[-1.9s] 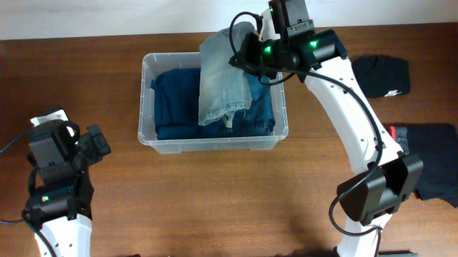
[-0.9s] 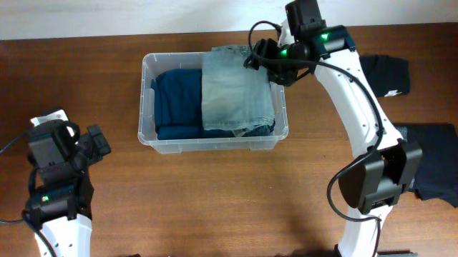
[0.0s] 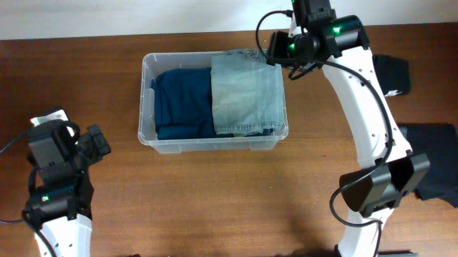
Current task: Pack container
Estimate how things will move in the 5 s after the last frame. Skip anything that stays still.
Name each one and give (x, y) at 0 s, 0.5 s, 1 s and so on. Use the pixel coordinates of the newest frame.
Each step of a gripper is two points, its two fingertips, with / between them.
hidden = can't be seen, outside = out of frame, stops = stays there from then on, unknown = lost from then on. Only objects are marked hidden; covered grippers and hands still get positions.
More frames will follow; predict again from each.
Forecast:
robot's right gripper: (268, 56)/(287, 60) (270, 73)/(270, 73) (267, 87)/(267, 87) (270, 66)/(270, 66) (270, 64)/(270, 64) (265, 73)/(265, 73) (266, 81)/(266, 81) (284, 79)/(284, 79) (278, 109)/(278, 109) (275, 126)/(275, 126) (271, 105)/(271, 105)

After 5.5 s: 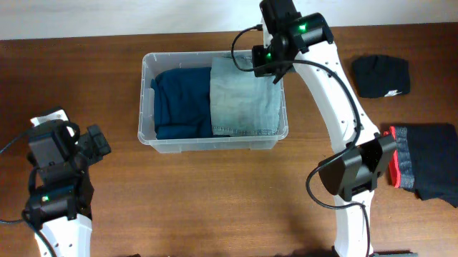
robot's right gripper: (264, 67)/(265, 67) (272, 67)/(272, 67) (267, 73)/(267, 73) (267, 77)/(267, 77) (278, 88)/(278, 88) (272, 102)/(272, 102) (265, 114)/(265, 114) (266, 86)/(266, 86) (277, 72)/(278, 72) (272, 81)/(272, 81) (271, 79)/(288, 80)

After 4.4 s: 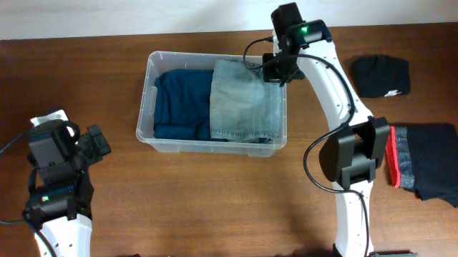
robot's right gripper: (272, 80)/(273, 80) (274, 83)/(278, 83) (326, 67)/(366, 77) (426, 98)/outside (454, 153)/outside (433, 170)/(433, 204) (435, 172)/(433, 205) (438, 173)/(434, 205) (443, 175)/(440, 208) (442, 176)/(440, 209) (439, 177)/(438, 210)

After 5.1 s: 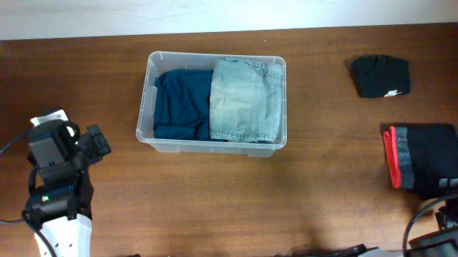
black shorts with red waistband: (424, 161) (424, 161) (422, 153) (421, 151) (421, 148) (411, 131) (345, 66) (262, 79) (179, 91) (162, 85) (160, 107)
robot's right gripper: (437, 177)/(436, 209) (431, 167)/(431, 196) (416, 151)/(423, 181) (419, 158)/(423, 176) (416, 168)/(416, 168) (428, 130)/(428, 130) (353, 60)/(353, 60) (233, 78)/(233, 78) (185, 82)/(185, 82) (171, 77)/(171, 77) (174, 95)/(177, 95)

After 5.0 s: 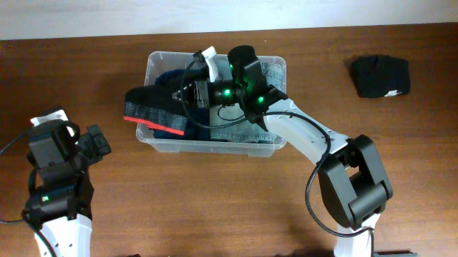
black shorts with red waistband: (160, 107) (166, 107) (171, 107) (176, 107) (177, 107) (178, 106) (179, 107) (180, 107) stops
robot's right gripper: (174, 95)/(177, 95) (196, 91)/(211, 95) (197, 72)/(227, 68) (189, 93)/(193, 92) (200, 110)/(200, 110) (181, 77)/(182, 77) (164, 105)/(165, 104) (170, 108)/(170, 108) (209, 74)/(209, 74) (206, 93)/(206, 93) (219, 77)/(241, 70)

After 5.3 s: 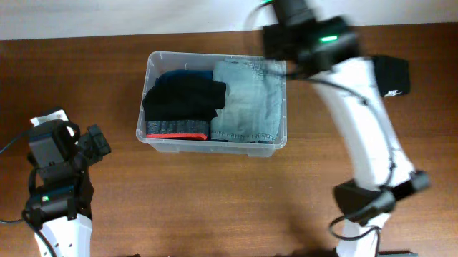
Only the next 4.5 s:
robot's right gripper: (281, 40)/(324, 40) (393, 54)/(420, 81) (404, 58)/(413, 87) (399, 65)/(403, 93) (393, 75)/(396, 103) (382, 72)/(387, 98) (382, 70)/(387, 96) (382, 68)/(387, 92) (381, 80)/(384, 94) (380, 82)/(384, 94)

